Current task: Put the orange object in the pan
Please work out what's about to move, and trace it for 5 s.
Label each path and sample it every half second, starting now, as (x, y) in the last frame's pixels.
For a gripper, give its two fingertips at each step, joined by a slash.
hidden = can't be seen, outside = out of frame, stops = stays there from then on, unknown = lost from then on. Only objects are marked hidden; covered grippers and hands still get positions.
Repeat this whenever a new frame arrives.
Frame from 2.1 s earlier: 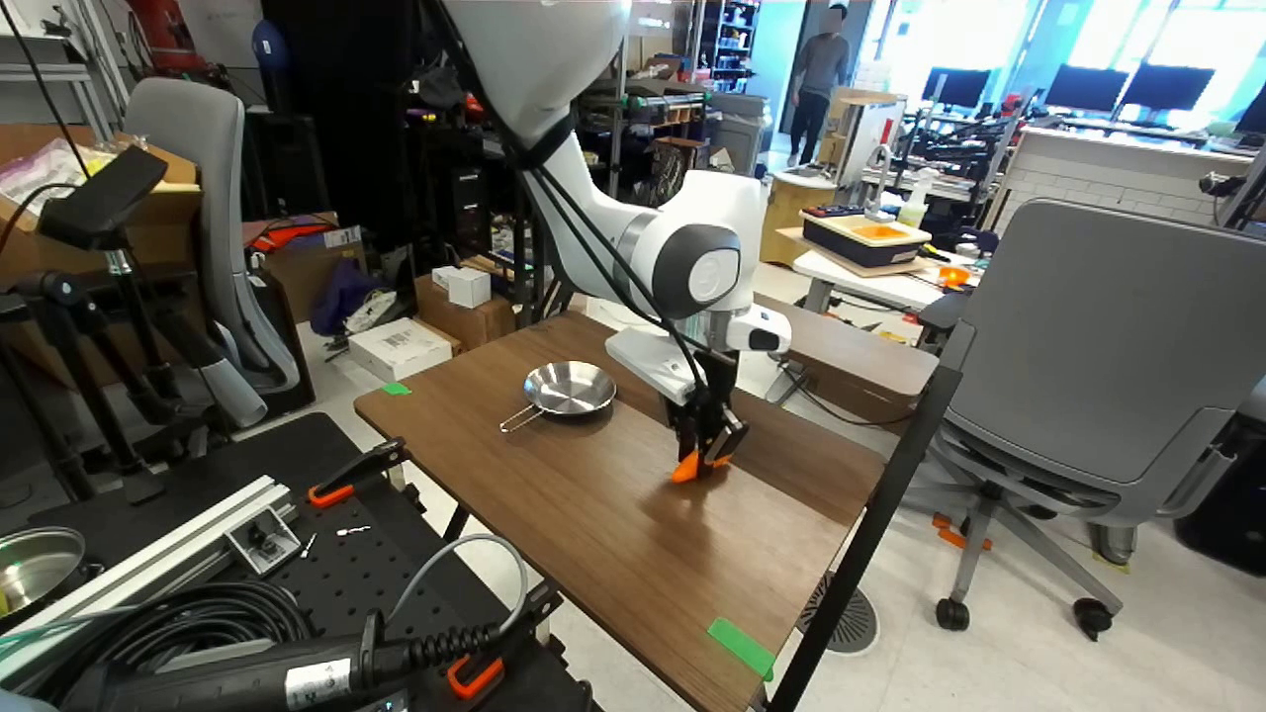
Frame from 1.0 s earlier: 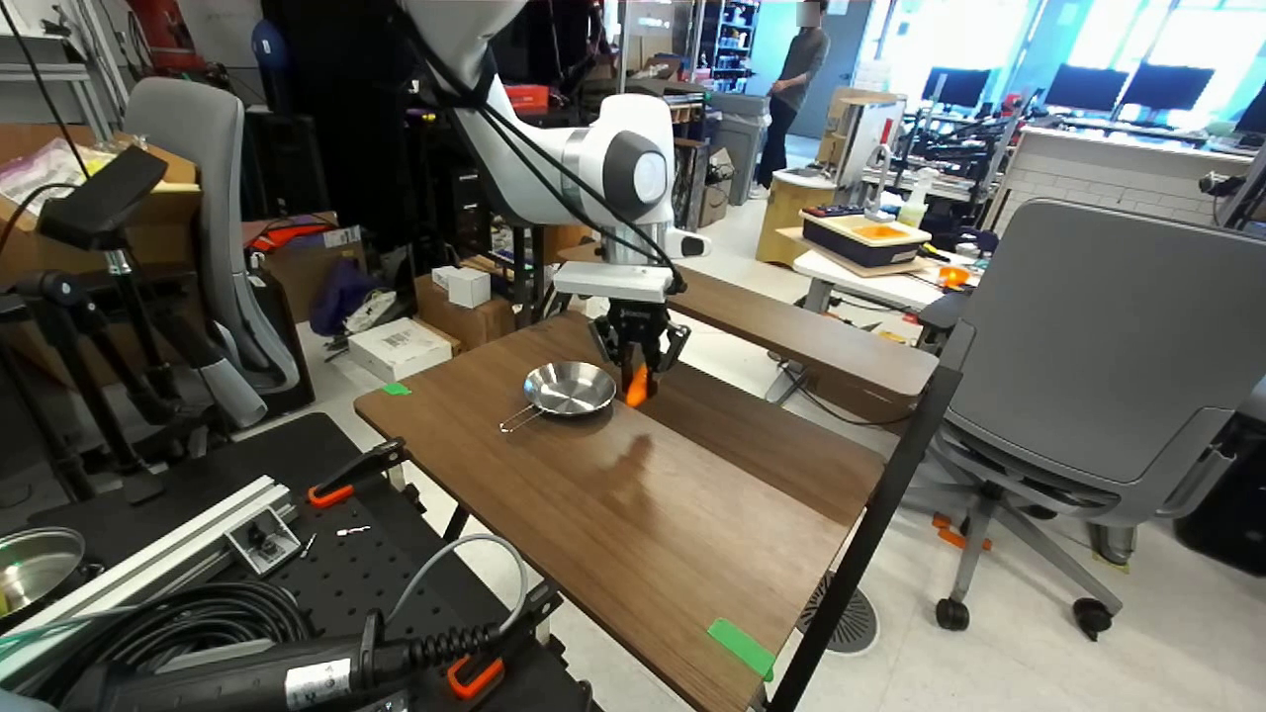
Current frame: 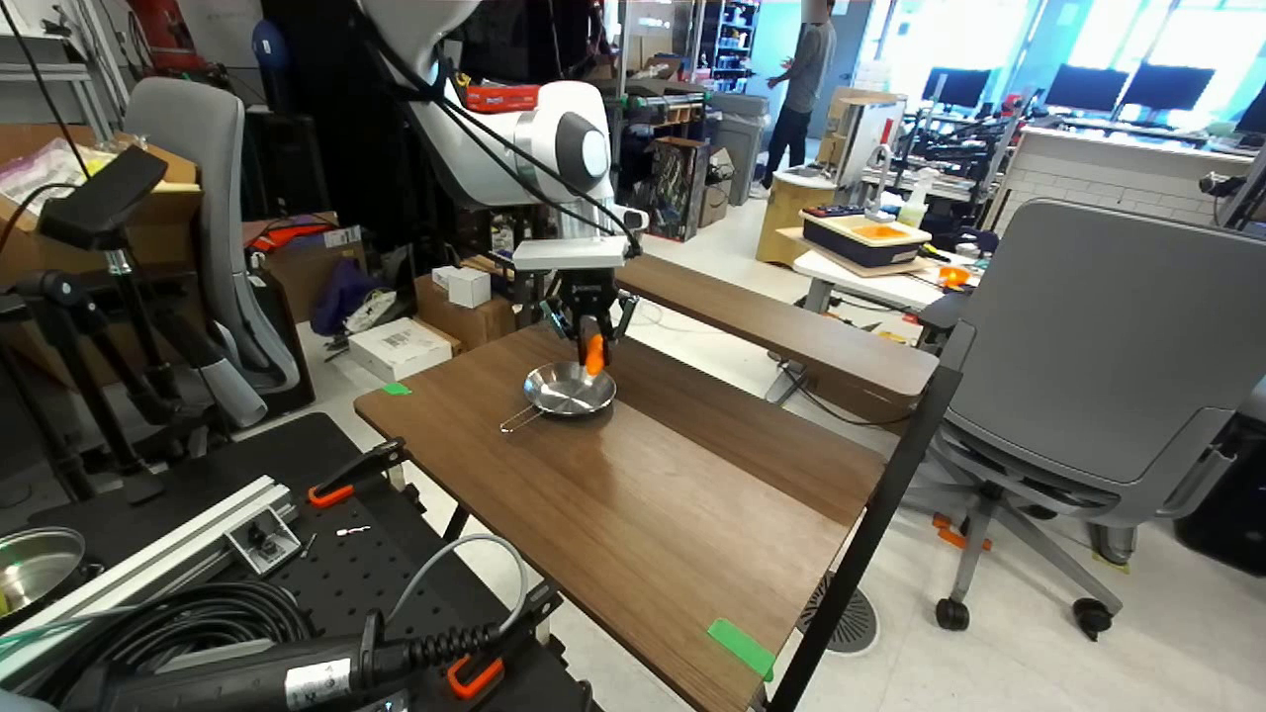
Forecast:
orange toy carrot: (595, 352) (581, 355) (569, 354) (558, 354) (558, 359) (551, 370) (559, 382) stops
gripper: (609, 364)/(588, 364) (591, 366)/(570, 366) (583, 365)/(563, 364) (569, 365)/(549, 364) (572, 369)/(552, 368) (564, 380)/(545, 379) (569, 383)/(535, 380) (569, 383)/(535, 380) (569, 383)/(535, 380) (577, 380)/(527, 376) (583, 367)/(530, 362)

